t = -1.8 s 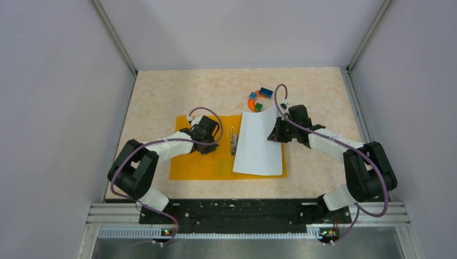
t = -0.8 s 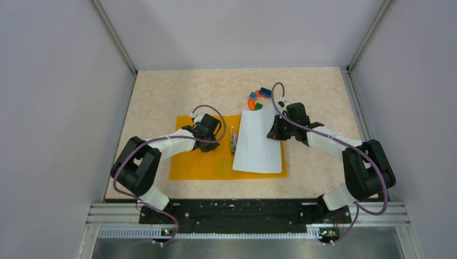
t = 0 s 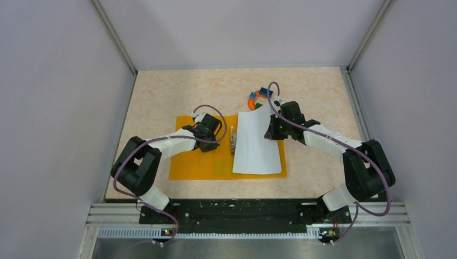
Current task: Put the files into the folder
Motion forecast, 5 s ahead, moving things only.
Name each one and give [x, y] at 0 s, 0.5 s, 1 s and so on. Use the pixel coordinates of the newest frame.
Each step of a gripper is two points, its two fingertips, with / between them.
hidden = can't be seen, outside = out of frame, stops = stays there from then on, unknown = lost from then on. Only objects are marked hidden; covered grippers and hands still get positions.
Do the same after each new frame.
robot's right gripper: [265, 136]/[265, 136] [267, 136]/[267, 136] [267, 134]/[267, 134] [262, 131]/[262, 131] [260, 135]/[260, 135] [258, 135]/[258, 135] [258, 136]/[258, 135] [256, 136]/[263, 135] [260, 135]/[271, 134] [272, 131]/[285, 131] [249, 136]/[255, 135]

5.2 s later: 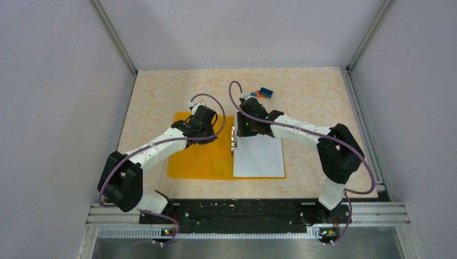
robot's left gripper: [212, 139]/[212, 139] [211, 138]/[211, 138] [211, 139]/[211, 139] [212, 139]/[212, 139] [212, 140]/[212, 140] [213, 142]/[213, 142] [218, 141]/[218, 141] [226, 131]/[228, 130] [221, 134]/[227, 132] [164, 129]/[176, 120] [166, 140]/[176, 132]
robot's right gripper: [238, 134]/[242, 133] [235, 138]/[238, 138] [234, 139]/[237, 139] [235, 140]/[237, 140] [235, 142]/[236, 142] [236, 146]/[238, 146] [236, 145]/[237, 145] [235, 145]/[236, 145] [236, 143]/[237, 143] [241, 143]/[241, 143] [240, 143]/[241, 143]

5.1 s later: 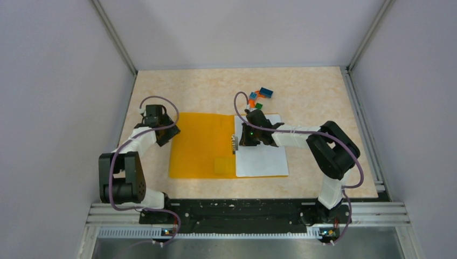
white paper sheets: [260, 145] [261, 145] [265, 146] [273, 146] [277, 145] stops
orange folder with metal clip: [228, 146] [229, 146] [235, 146] [243, 146] [247, 146] [248, 147] stops
robot's left gripper: [168, 141]/[178, 133] [176, 141]/[185, 134] [179, 139]/[186, 133] [189, 142]/[195, 138] [192, 144]/[197, 140] [194, 143]/[196, 142] stops
robot's right gripper: [240, 143]/[241, 143] [240, 144]/[241, 144] [243, 144]/[244, 144] [247, 137]/[249, 137] [248, 125]/[252, 124] [249, 130]/[252, 129] [251, 135]/[253, 134] [254, 138]/[255, 138] [253, 139]/[254, 138] [254, 141]/[254, 141] [254, 146]/[254, 146]

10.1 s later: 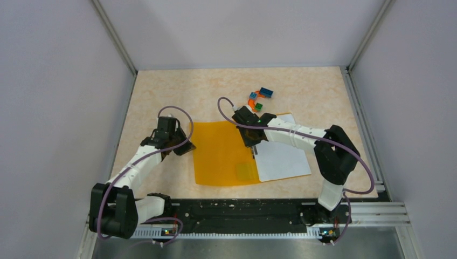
robot's right gripper: [249, 144]/[250, 143] [250, 143]/[252, 143] [251, 143]/[253, 142] [252, 143]/[253, 142] [253, 143]/[253, 143] [254, 149]/[254, 149] [254, 153]/[254, 153] stops

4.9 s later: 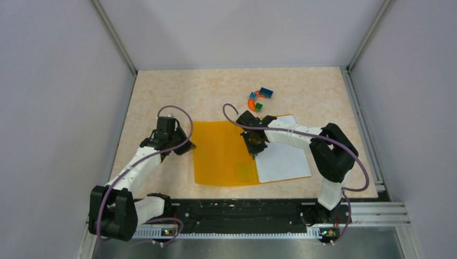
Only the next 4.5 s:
white paper sheets: [277, 149] [277, 149] [274, 149] [252, 143] [259, 147] hidden hidden hidden hidden hidden
orange folder with metal clip: [248, 152] [248, 152] [246, 149] [230, 139] [247, 142] [251, 144] [255, 145] stops
robot's left gripper: [195, 146]/[195, 146] [195, 146]/[195, 146] [193, 138]/[193, 138] [189, 119]/[189, 119] [215, 124]/[228, 122] [243, 125]/[257, 123] [255, 130]/[269, 129] [251, 142]/[266, 140] [227, 117]/[245, 115] [196, 115]/[216, 112]
robot's right gripper: [253, 154]/[253, 154] [254, 154]/[254, 154] [253, 144]/[253, 144] [273, 126]/[273, 126] [279, 136]/[280, 136] [279, 137]/[286, 138] [300, 113]/[314, 118] [290, 118]/[306, 123] [280, 116]/[300, 122] [274, 115]/[294, 119]

